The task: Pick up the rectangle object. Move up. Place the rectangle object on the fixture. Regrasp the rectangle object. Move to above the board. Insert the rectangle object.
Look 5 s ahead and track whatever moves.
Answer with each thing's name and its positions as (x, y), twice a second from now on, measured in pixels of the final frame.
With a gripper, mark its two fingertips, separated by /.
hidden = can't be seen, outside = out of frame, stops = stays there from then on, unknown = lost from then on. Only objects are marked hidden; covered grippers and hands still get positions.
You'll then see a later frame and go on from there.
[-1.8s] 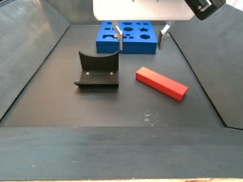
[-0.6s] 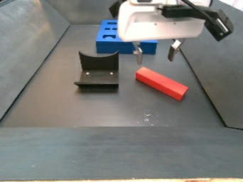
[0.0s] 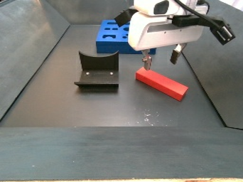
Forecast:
red rectangular block: (162, 84) (162, 84) (162, 84) (162, 84) (162, 84) (161, 85) (162, 85) (162, 84) (163, 75) (164, 65) (168, 52)
gripper: (148, 69)/(170, 63) (143, 71)/(165, 66) (142, 76)/(164, 70) (142, 79)/(164, 73) (142, 81)/(164, 76) (148, 81)/(158, 79) (149, 81)/(158, 78) (148, 79)/(158, 77) (148, 70)/(159, 68) (150, 61)/(160, 59) (150, 51)/(162, 49)

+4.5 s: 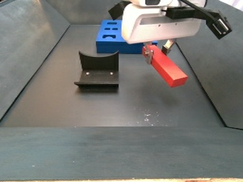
red rectangular block: (164, 65) (168, 52) (171, 39) (170, 28) (156, 30) (141, 33) (129, 32) (121, 26) (114, 21) (108, 22) (104, 22)
gripper: (150, 61)/(160, 59) (150, 51)/(162, 49) (153, 37)/(165, 36) (154, 24)/(167, 24) (140, 28)/(154, 28) (130, 29)/(143, 30) (120, 27)/(134, 28) (111, 15)/(125, 16) (105, 12)/(119, 13) (100, 11)/(113, 11) (95, 9)/(109, 9)

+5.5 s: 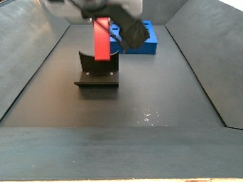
red rectangular block: (102, 37) (101, 44) (100, 52) (99, 57) stops
gripper: (95, 26)/(108, 26) (95, 44)/(107, 44) (86, 36)/(114, 36) (83, 13)/(113, 14) outside outside outside outside outside outside (79, 3)/(111, 0)

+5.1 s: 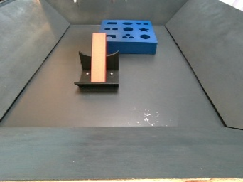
red rectangular block: (99, 57) (99, 57) (99, 57) (102, 54) (111, 42) (121, 26) (130, 11) (140, 1) hidden hidden hidden
gripper: (80, 8)/(112, 5) (84, 31)/(112, 29) (86, 48)/(113, 46) (96, 51)/(107, 49) (105, 37)/(117, 35) (112, 18)/(126, 16) outside outside outside outside outside

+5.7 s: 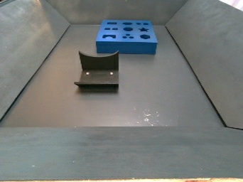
red rectangular block: hidden hidden hidden hidden hidden (114, 1) (114, 2) (114, 4) (113, 6) stops

